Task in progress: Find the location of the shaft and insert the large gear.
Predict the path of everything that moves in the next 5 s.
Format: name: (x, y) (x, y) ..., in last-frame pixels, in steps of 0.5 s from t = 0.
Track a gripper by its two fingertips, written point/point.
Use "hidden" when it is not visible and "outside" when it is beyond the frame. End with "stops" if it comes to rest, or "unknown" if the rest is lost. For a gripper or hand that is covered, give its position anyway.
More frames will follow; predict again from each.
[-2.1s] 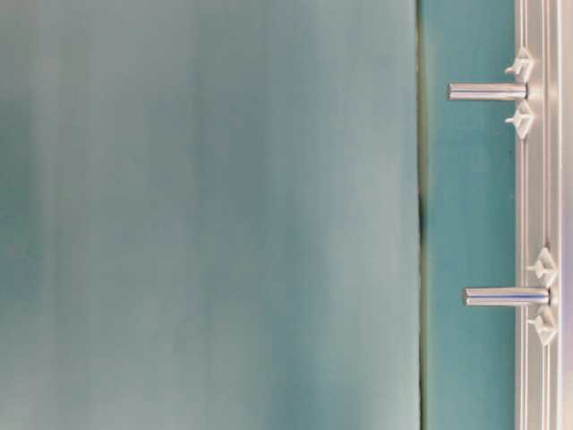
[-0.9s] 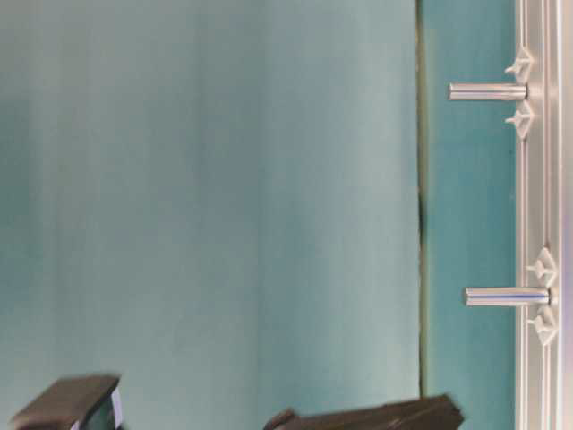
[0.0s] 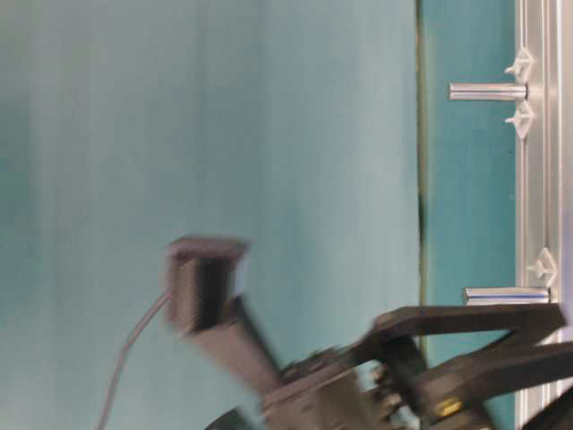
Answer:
large blue gear: hidden hidden hidden hidden hidden hidden hidden hidden (503, 243) (423, 183) (411, 120)
black robot gripper: (571, 357)/(564, 315) outside outside outside outside outside outside outside (504, 249)/(469, 235) (419, 190)/(392, 178) (414, 125)/(384, 123)

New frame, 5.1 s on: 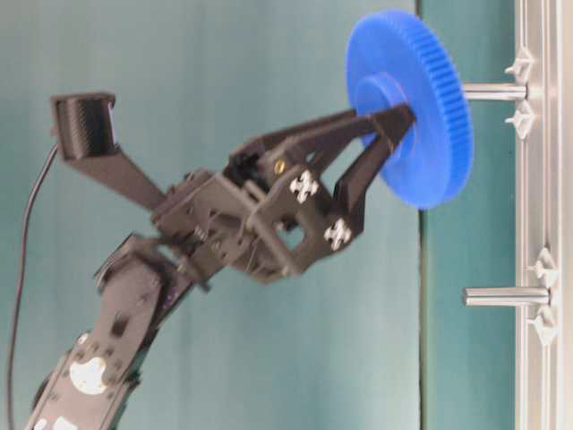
large blue gear: (409, 109) (456, 89) (455, 87) (452, 87) (442, 90) (438, 92) (443, 91) (448, 90) stops
black robot gripper: (413, 114)/(383, 114) (462, 85)/(427, 87) (457, 77)/(426, 81) (452, 72)/(424, 76) (441, 81)/(416, 84) (436, 84)/(415, 87) (440, 79)/(420, 83) (445, 75)/(425, 80) stops

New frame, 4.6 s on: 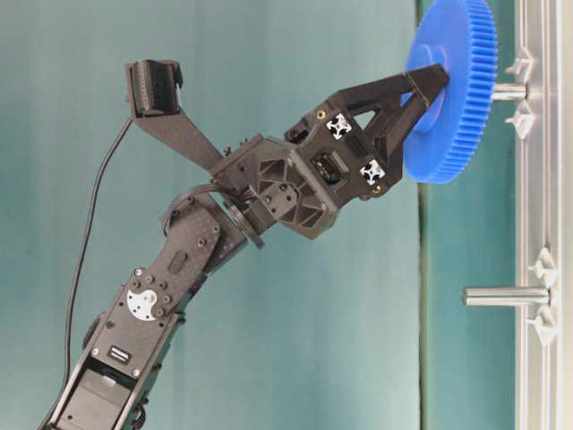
large blue gear: (449, 90) (448, 90) (448, 90) (449, 90) (449, 90) (460, 90) (509, 90) stops
black robot gripper: (446, 73)/(429, 78) (444, 73)/(427, 78) (445, 85)/(422, 91) (436, 76)/(415, 85) (428, 60)/(411, 72) (436, 61)/(419, 76) (401, 75)/(391, 76) (364, 79)/(353, 92) (305, 108)/(295, 134) (241, 207)/(246, 222) (231, 242)/(241, 254)

